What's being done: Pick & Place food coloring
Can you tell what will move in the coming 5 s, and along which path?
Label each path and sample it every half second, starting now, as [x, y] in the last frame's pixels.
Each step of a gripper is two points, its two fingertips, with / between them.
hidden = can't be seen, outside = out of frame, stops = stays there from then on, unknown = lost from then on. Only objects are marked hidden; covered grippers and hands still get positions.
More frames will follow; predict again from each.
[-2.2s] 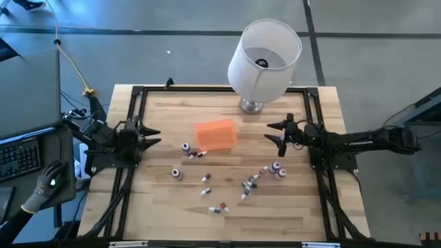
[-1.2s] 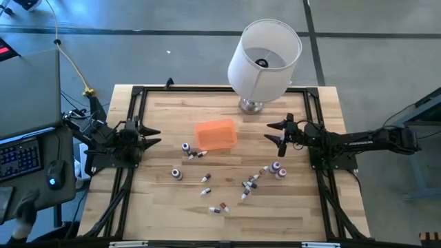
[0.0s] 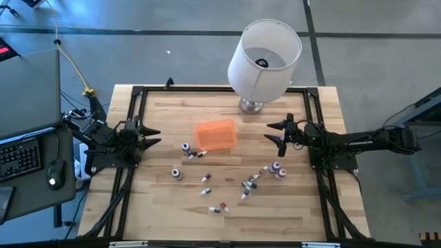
robot's left gripper: [161, 133]/[162, 139] [161, 129]/[162, 137] [161, 131]/[161, 137] [161, 129]/[161, 136] [159, 126]/[159, 133] [160, 125]/[160, 131] [159, 123]/[160, 129] [161, 123]/[161, 130] [171, 132]/[172, 139] [175, 133]/[176, 141] [174, 133]/[175, 140]
robot's right gripper: [263, 134]/[266, 125] [263, 134]/[266, 125] [263, 134]/[266, 125] [263, 134]/[266, 125] [264, 134]/[266, 124] [264, 134]/[266, 124] [264, 133]/[266, 123] [261, 138]/[261, 127] [272, 155]/[272, 144] [277, 169]/[279, 159] [276, 168]/[277, 158]

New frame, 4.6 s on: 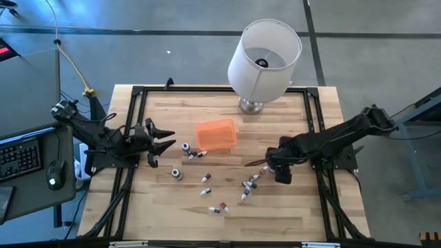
large purple food coloring bottle: [274, 167] [274, 167] [259, 164] [231, 133] hidden hidden hidden hidden hidden [243, 154] [243, 154]
orange plastic container: [216, 135] [216, 135] [216, 135] [216, 135] [217, 135] [220, 136] [228, 143] stops
small red food coloring bottle: [263, 170] [263, 170] [257, 172] [252, 170] [251, 169] [251, 169] [252, 169] hidden hidden hidden [252, 169]
robot's right gripper: [277, 170]/[279, 159] [276, 168]/[277, 158] [265, 164]/[265, 159] [233, 131]/[235, 125] [233, 133]/[233, 128] [239, 142]/[239, 137] [243, 151]/[243, 146] [244, 158]/[244, 152] [244, 158]/[243, 148] [263, 164]/[264, 154] [281, 180]/[282, 170]

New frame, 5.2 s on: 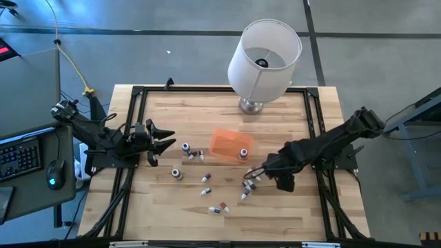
large pink food coloring bottle: hidden hidden hidden hidden [248, 138] [245, 141] [239, 146] [232, 149] [232, 147] [233, 147] [236, 148]
robot's right gripper: [286, 175]/[288, 165] [284, 177]/[286, 168] [282, 175]/[284, 168] [279, 173]/[280, 168] [256, 150]/[257, 144] [249, 146]/[250, 141] [251, 150]/[252, 144] [250, 151]/[251, 144] [237, 143]/[238, 135] [229, 143]/[229, 137] [225, 145]/[225, 140]

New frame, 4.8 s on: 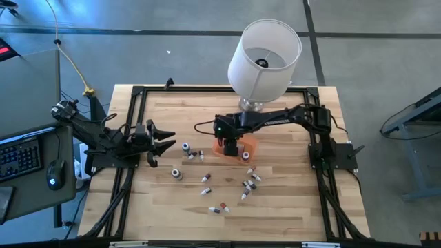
large pink food coloring bottle: [236, 147] [236, 148] [234, 150] hidden hidden hidden hidden hidden [253, 138] [254, 142] [253, 143]
robot's right gripper: [225, 143]/[225, 137] [228, 147]/[228, 141] [233, 152]/[232, 146] [230, 153]/[228, 147] [232, 152]/[231, 147] [220, 141]/[220, 136] [225, 137]/[225, 132] [241, 131]/[243, 127] [246, 135]/[249, 131] [248, 139]/[251, 133] [245, 136]/[248, 129]

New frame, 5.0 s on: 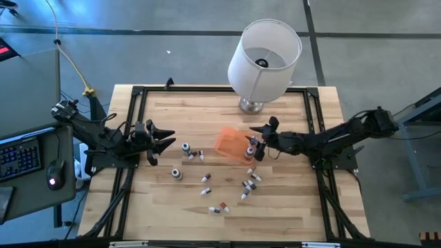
large blue food coloring bottle: [187, 149] [187, 149] [187, 149] [187, 149] [187, 149] [187, 148] [194, 144] [212, 142] [236, 151] [243, 153] [244, 154]
robot's left gripper: [175, 133]/[175, 139] [176, 133]/[178, 140] [181, 139]/[184, 145] [186, 140]/[190, 145] [186, 142]/[190, 147] [186, 143]/[189, 147] [189, 139]/[191, 142] [212, 138]/[214, 143] [242, 147]/[244, 151] [247, 148]/[249, 153] [249, 147]/[250, 151]
robot's right gripper: [245, 136]/[248, 129] [236, 149]/[237, 140] [235, 149]/[236, 141] [236, 149]/[236, 142] [236, 150]/[237, 143] [237, 150]/[237, 143] [248, 143]/[250, 136] [264, 140]/[266, 134] [265, 142]/[267, 135] stops

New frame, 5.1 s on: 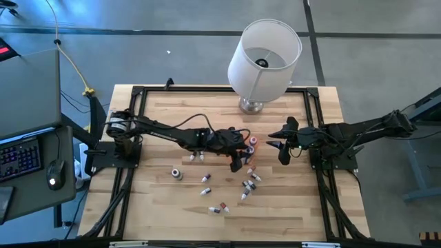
robot's left gripper: [250, 149]/[251, 153] [251, 145]/[252, 150] [250, 147]/[251, 151] [249, 145]/[251, 153] [242, 145]/[242, 150] [195, 168]/[195, 168] [181, 166]/[181, 167] [185, 170]/[185, 170] [187, 166]/[187, 167] [181, 162]/[181, 169] [183, 165]/[183, 172]
robot's right gripper: [266, 142]/[268, 136] [266, 142]/[268, 136] [267, 142]/[268, 136] [267, 142]/[268, 136] [267, 142]/[268, 136] [268, 143]/[270, 138] [263, 149]/[264, 144] stops

